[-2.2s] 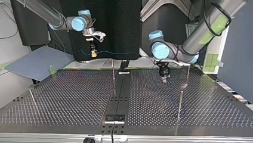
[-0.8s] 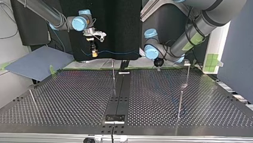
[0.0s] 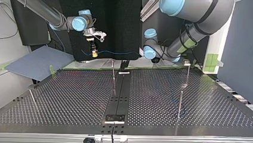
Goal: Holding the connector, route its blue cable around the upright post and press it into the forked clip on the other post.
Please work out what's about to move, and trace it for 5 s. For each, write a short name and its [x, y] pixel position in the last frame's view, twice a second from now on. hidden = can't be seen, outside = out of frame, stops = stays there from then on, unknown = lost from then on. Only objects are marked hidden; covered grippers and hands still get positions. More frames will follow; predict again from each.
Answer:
robot's left gripper: [157, 64] [152, 58] [147, 58] [143, 56] [136, 56] [128, 57] [126, 58] [126, 56] [124, 55] [125, 54] [128, 55]
robot's right gripper: [95, 54] [95, 54] [95, 54] [96, 55] [96, 54] [97, 54] [99, 55] stops

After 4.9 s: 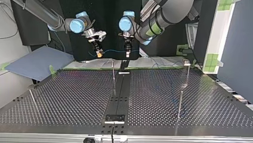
blue cable: [151, 59] [150, 59] [148, 60] [147, 60] [146, 61] [145, 62] [144, 62] [144, 62] [144, 64] [143, 67] [142, 68]
robot's left gripper: [127, 55] [126, 55] [124, 56] [121, 56] [121, 58] [120, 58] [120, 59] [120, 62] [121, 63] [120, 66] [121, 69]
robot's right gripper: [101, 54] [100, 54] [96, 55] [93, 55] [92, 57] [89, 60] [89, 60] [89, 61] [88, 62] [87, 63] [84, 65]

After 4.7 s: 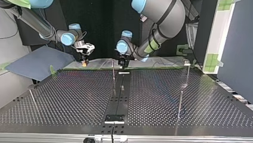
robot's left gripper: [121, 67] [121, 68] [121, 65] [120, 64] [119, 61] [118, 58] [118, 58] [119, 58] [117, 57] stops

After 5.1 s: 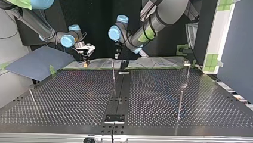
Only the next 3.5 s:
robot's left gripper: [117, 56] [116, 55] [114, 54] [116, 53] [122, 49] [132, 49] [138, 42] [144, 33]

